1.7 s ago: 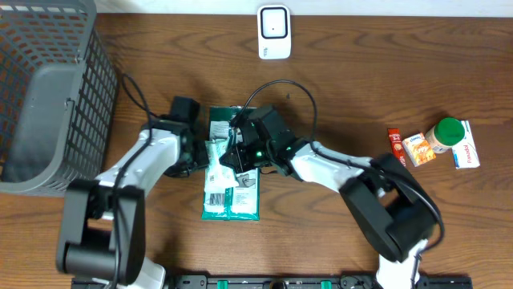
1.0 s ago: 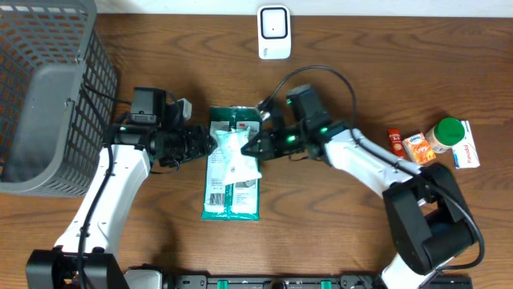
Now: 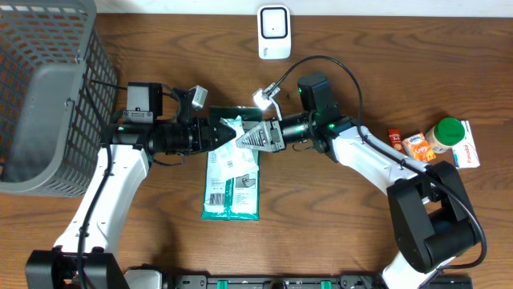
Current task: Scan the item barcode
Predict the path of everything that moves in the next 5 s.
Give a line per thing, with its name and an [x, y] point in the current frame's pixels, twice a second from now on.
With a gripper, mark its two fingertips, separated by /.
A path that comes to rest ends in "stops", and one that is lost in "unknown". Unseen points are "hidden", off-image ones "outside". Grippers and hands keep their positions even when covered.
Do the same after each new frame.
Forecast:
pale green wipes packet: [235, 148] [233, 145] [232, 142] [235, 144] [238, 141] [235, 138] [230, 129] [225, 120] [219, 123] [222, 127] [224, 130]
robot's left gripper: [225, 136]/[235, 134] [228, 134]/[231, 133] [228, 130]/[231, 128] [232, 131]/[234, 129] [232, 131]/[234, 129] [230, 128]/[235, 125] [217, 127]/[225, 122] [215, 130]/[224, 124] [218, 129]/[221, 128] [223, 134]/[224, 133] [224, 140]/[226, 138]
robot's right gripper: [237, 143]/[237, 143] [235, 142]/[238, 141] [247, 136]/[248, 133] [247, 136]/[245, 133] [238, 129]/[238, 127] [233, 127]/[233, 127] [233, 116]/[233, 116] [228, 105]/[228, 105] [220, 109]/[224, 110] [223, 122]/[226, 118] [224, 125]/[226, 122]

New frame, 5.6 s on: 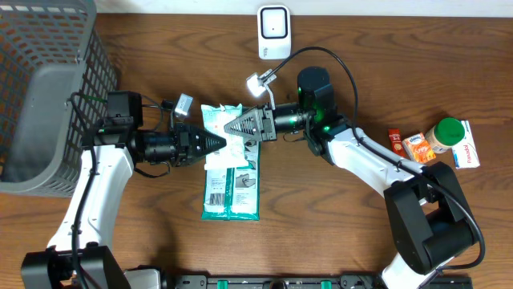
pale green wipes packet: [224, 136] [229, 124] [244, 119] [271, 115] [285, 106] hidden hidden [281, 2] [276, 3] [276, 7] [274, 17]
robot's left gripper: [223, 144]/[225, 143] [204, 129]/[212, 123] [159, 125]/[169, 111] [169, 133]/[185, 124] [146, 134]/[163, 128] [133, 139]/[166, 127] stops
robot's right gripper: [226, 129]/[227, 128] [228, 126]/[228, 126] [248, 106]/[248, 106] [271, 102]/[271, 102] [280, 91]/[280, 91] [277, 46]/[277, 46] outside outside outside [267, 3]/[267, 3] [267, 21]/[267, 21]

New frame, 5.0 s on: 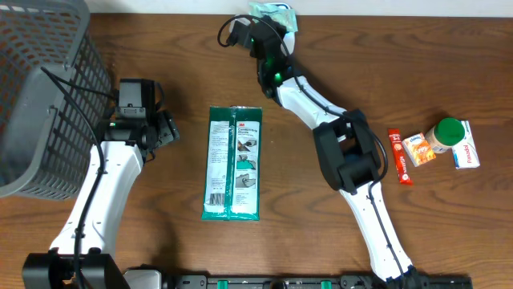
pale green wipes packet: [274, 17] [258, 11] hidden hidden [371, 135] [374, 135] [375, 135] [378, 135] [372, 134] stops
robot's left gripper: [133, 139]/[166, 127] [133, 139]/[166, 127] [132, 139]/[166, 127] [132, 139]/[166, 127] [132, 139]/[166, 127] [132, 139]/[166, 127] [132, 139]/[166, 127] [130, 134]/[164, 122] [151, 147]/[177, 138] [197, 170]/[203, 169] [206, 170]/[211, 169]
robot's right gripper: [267, 21]/[267, 21] [256, 14]/[256, 14] [313, 9]/[313, 9] [368, 83]/[368, 83] [369, 122]/[379, 121] [366, 121]/[390, 118] [351, 126]/[360, 125] [354, 127]/[366, 127] [300, 133]/[316, 135] [258, 155]/[277, 154] [250, 168]/[267, 169]

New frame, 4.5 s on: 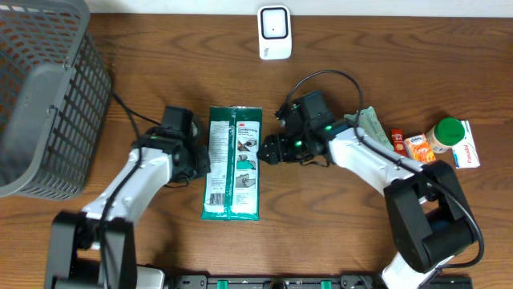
green 3M gloves package: [232, 163] [233, 163] [233, 163] [232, 163] [232, 161] [232, 161] [255, 149] [268, 137] stops
robot's left gripper: [197, 170]/[203, 169] [206, 170]/[211, 169] [206, 170]/[211, 168] [206, 170]/[212, 168] [208, 169]/[213, 167] [207, 169]/[215, 167] [165, 148]/[190, 138] [144, 153]/[175, 137] stops
robot's right gripper: [258, 155]/[277, 154] [250, 168]/[267, 169] [245, 170]/[255, 173] [230, 173]/[242, 174] [230, 171]/[239, 170] [232, 173]/[232, 173] [257, 163]/[257, 163] [275, 153]/[275, 153] stops

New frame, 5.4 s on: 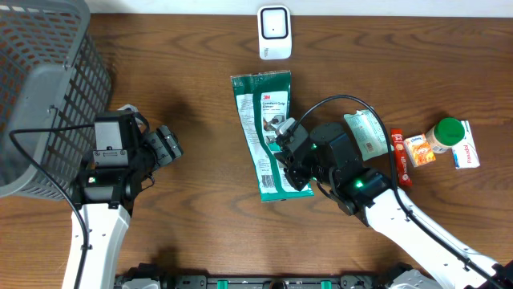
green 3M gloves package: [272, 136] [281, 123] [290, 110] [301, 91] [281, 66] [255, 36] [246, 18] [254, 12] [249, 13] [247, 14] [271, 26]
robot's right gripper: [276, 154]/[276, 154] [277, 155]/[277, 155] [287, 154]/[287, 154] [307, 111]/[307, 111] [290, 85]/[290, 85] [270, 36]/[270, 36] [238, 9]/[238, 9] [250, 3]/[250, 3] [251, 26]/[251, 26] [245, 29]/[245, 29] [245, 22]/[245, 22]

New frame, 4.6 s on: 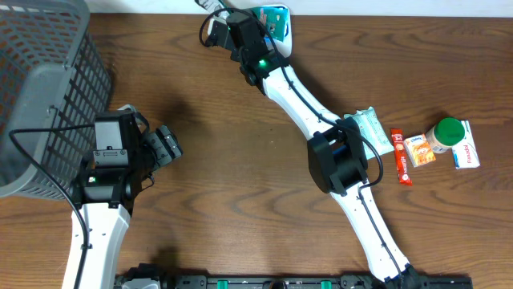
pale green wipes packet: [369, 132] [369, 132] [369, 132] [369, 132] [369, 132] [373, 134] [379, 136] stops
green 3M gloves package: [247, 14] [278, 28] [308, 42] [339, 56] [340, 100] [349, 126] [358, 125] [353, 124] stops
robot's right gripper: [245, 29]/[245, 29] [244, 21]/[244, 21] [261, 8]/[261, 8] [340, 57]/[340, 57] [345, 106]/[345, 106] [356, 132]/[356, 132] [358, 135]/[379, 133] [351, 133]/[390, 130] [353, 124]/[392, 122] stops

